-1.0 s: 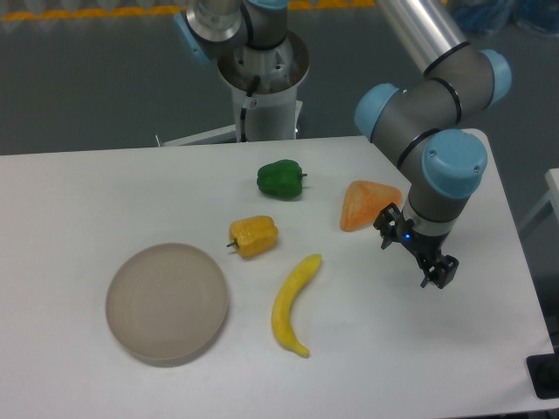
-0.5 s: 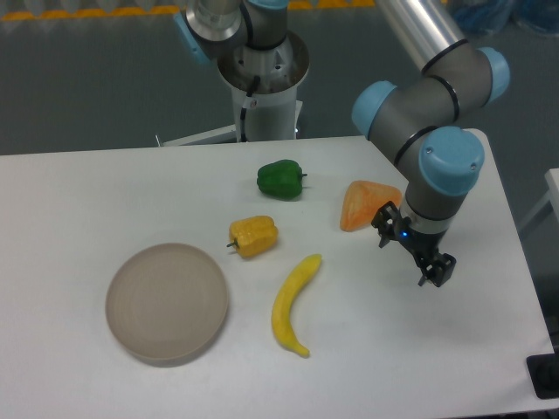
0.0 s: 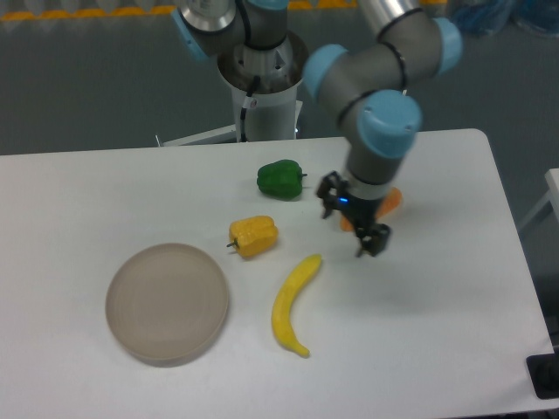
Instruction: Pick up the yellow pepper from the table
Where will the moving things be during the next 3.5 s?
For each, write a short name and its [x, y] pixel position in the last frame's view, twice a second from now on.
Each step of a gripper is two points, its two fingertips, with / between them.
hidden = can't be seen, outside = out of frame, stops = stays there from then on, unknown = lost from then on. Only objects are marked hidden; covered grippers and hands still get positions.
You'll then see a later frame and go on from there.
yellow bell pepper: [253, 236] [253, 236] [253, 237] [253, 239] [252, 241] [315, 240] [354, 243] [390, 246]
black two-finger gripper: [324, 216]/[359, 255] [266, 203]/[293, 241] [245, 212]/[271, 248] [247, 220]/[269, 250] [249, 228]/[266, 252] [310, 227]/[332, 252] [349, 231]/[372, 256] [384, 235]/[408, 259]

